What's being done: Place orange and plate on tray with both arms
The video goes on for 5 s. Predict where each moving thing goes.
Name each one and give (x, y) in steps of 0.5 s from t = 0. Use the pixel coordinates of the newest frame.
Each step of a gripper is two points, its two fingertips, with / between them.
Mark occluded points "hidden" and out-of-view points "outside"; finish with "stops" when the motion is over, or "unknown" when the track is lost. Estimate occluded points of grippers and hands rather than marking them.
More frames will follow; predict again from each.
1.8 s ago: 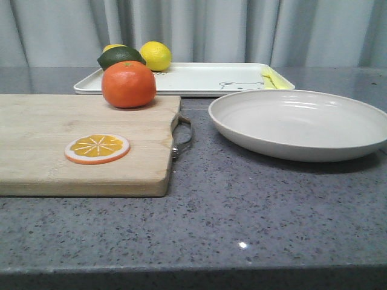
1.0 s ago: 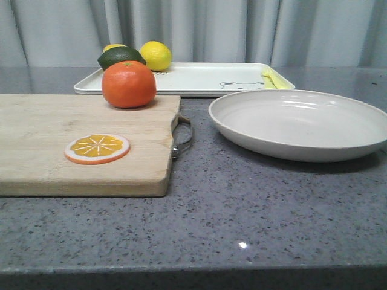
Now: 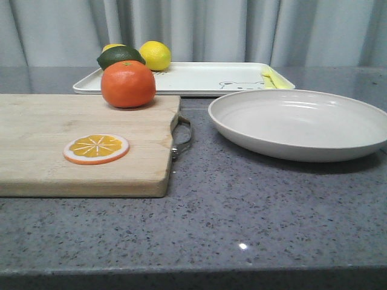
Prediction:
whole orange: (128, 84) (128, 84) (128, 84) (128, 84) (128, 84) (128, 84) (128, 84) (128, 84) (128, 81) (167, 66) (252, 68)
robot's left gripper: outside outside outside outside outside outside (133, 45)/(172, 35) (138, 83)/(176, 76) (141, 84)/(173, 79) (171, 59)/(201, 53) (302, 67)/(343, 64)

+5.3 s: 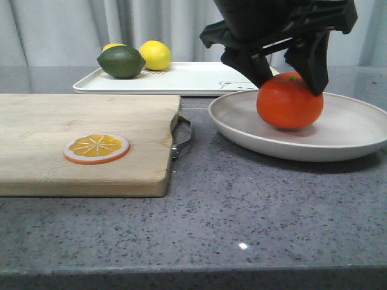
whole orange: (290, 100) (290, 105) (290, 105) (290, 105) (290, 105) (290, 105) (290, 105) (290, 105) (289, 102) (286, 96) (271, 68)
round white plate: (301, 124) (301, 124) (301, 124) (301, 124) (301, 124) (301, 124) (301, 124) (301, 124) (300, 121) (299, 113) (283, 84)
robot's left gripper: (317, 96)/(357, 95) (313, 99)/(361, 99) (315, 61)/(359, 57) (270, 27)/(271, 27) outside (31, 24)/(31, 24) (9, 44)/(9, 44) (10, 43)/(10, 43) (10, 43)/(10, 43) (10, 43)/(10, 43) (10, 40)/(10, 40)
robot's right gripper: outside outside outside outside outside outside outside (368, 107)/outside (379, 106)/(381, 106) (378, 102)/(380, 102) (361, 57)/(363, 58)

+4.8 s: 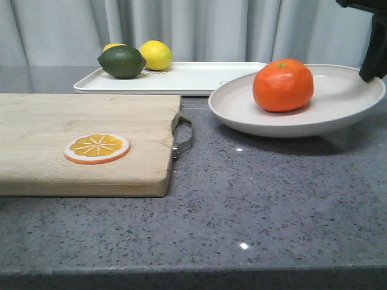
whole orange: (283, 85) (254, 43) (210, 44) (206, 53) (202, 61) (201, 65) stops
round white plate: (297, 100) (263, 58) (216, 56) (210, 63) (204, 70) (202, 74) stops
robot's left gripper: (10, 43)/(10, 43) (11, 37)/(11, 37) (14, 22)/(14, 22) (16, 12)/(16, 12) outside outside outside outside outside stops
robot's right gripper: (374, 72)/(376, 73) (337, 38)/(339, 39) (281, 44)/(282, 45) (265, 61)/(266, 62) (260, 66)/(265, 69) (258, 48)/(267, 52) (271, 9)/(271, 9) outside outside outside outside

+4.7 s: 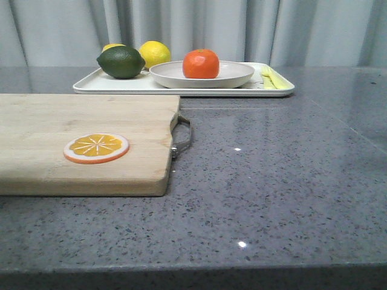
robot's left gripper: (18, 0)/(18, 0) (14, 6)/(14, 6) outside outside outside outside outside outside outside stops

